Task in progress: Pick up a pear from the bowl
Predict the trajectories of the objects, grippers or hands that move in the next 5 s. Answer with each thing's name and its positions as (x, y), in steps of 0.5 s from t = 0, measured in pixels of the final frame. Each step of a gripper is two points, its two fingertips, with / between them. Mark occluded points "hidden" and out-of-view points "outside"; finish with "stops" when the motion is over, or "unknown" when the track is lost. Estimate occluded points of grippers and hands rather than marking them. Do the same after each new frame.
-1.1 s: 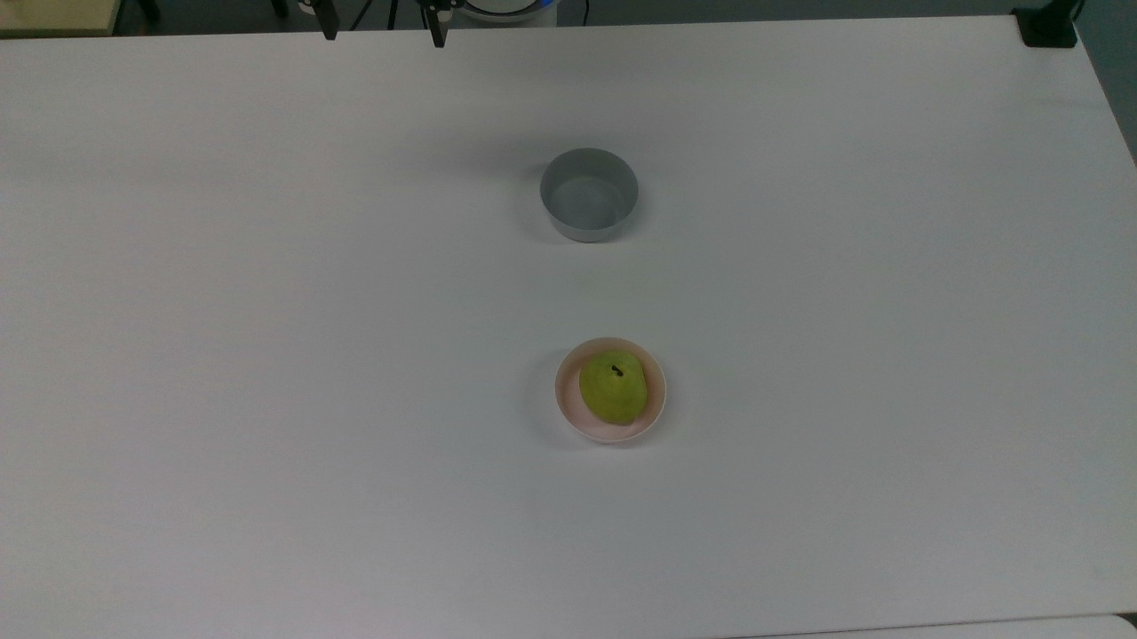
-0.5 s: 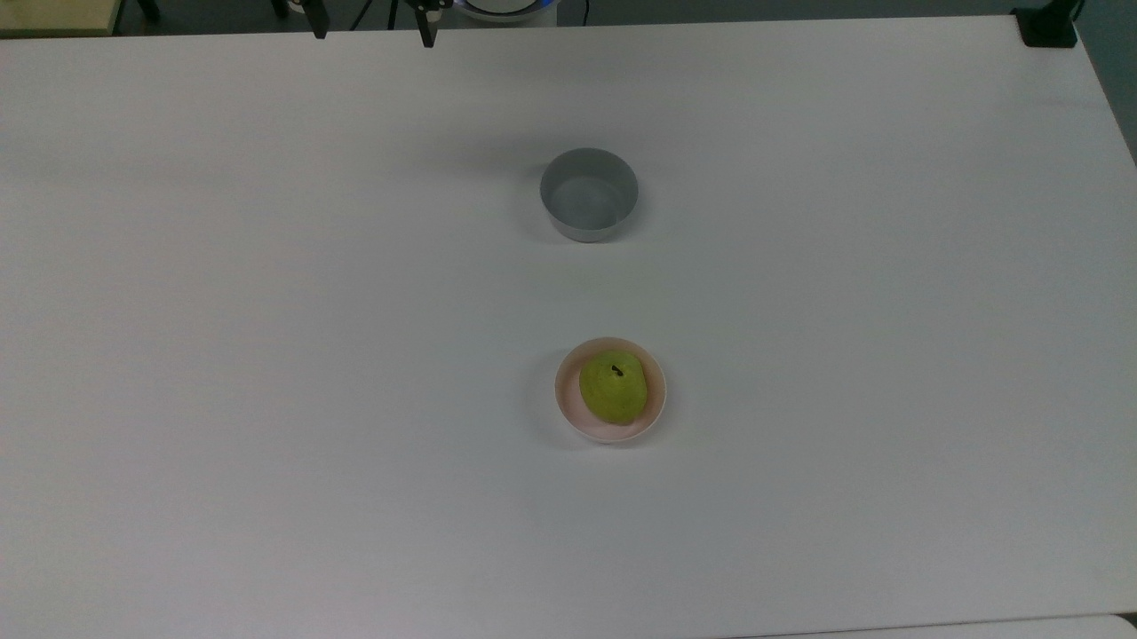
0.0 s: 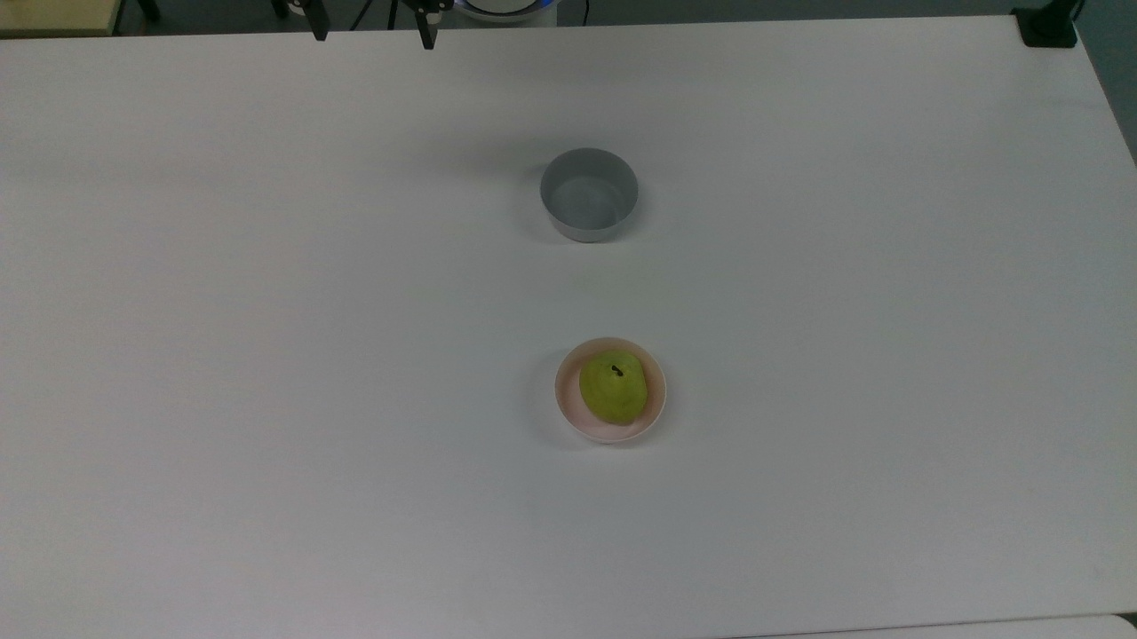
gripper: (333, 41)/(427, 48) (337, 45)/(432, 51) (409, 69)/(507, 66) (539, 118)/(637, 101) (598, 220)/(695, 203) (607, 319)/(699, 306) (585, 348)/(672, 338) (576, 381)/(659, 372) (580, 388)/(660, 380) (595, 395)/(643, 389) (596, 395)/(643, 389)

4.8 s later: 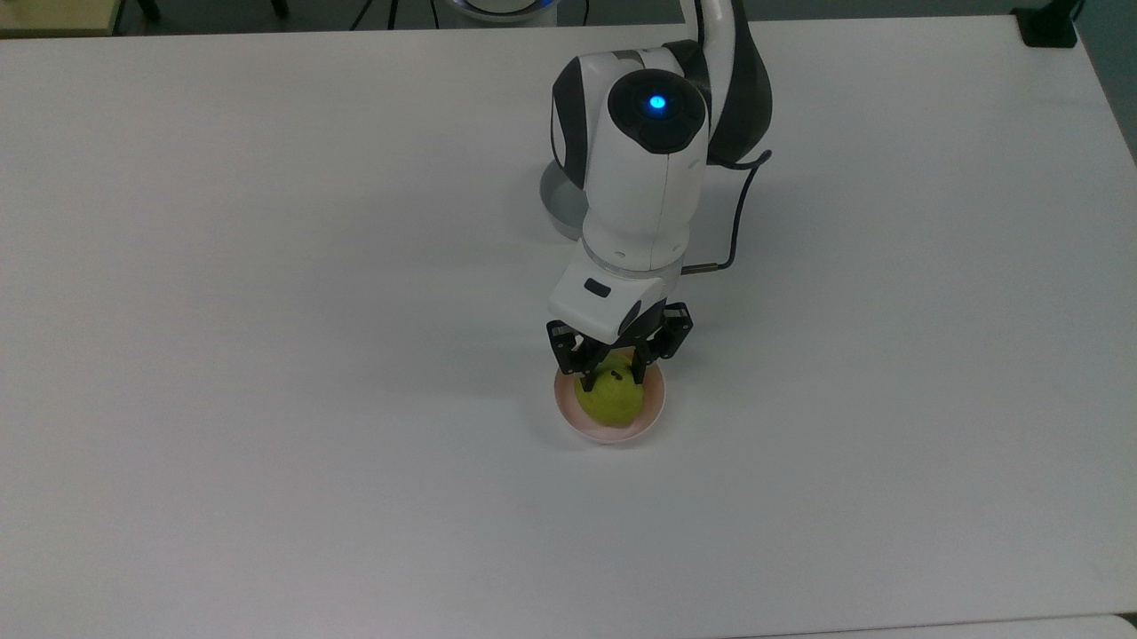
green pear: (609, 389) (608, 390) (607, 377) (502, 350) (391, 313) (362, 291) (361, 297) (371, 316) (377, 327) stops
gripper: (596, 395)/(643, 389) (595, 396)/(642, 389) (598, 379)/(650, 372) (529, 361)/(585, 357) (353, 299)/(408, 301) (330, 286)/(381, 287) (334, 292)/(383, 293) (354, 317)/(400, 316) (356, 329)/(402, 328) (330, 315)/(413, 313) (309, 153)/(404, 157)

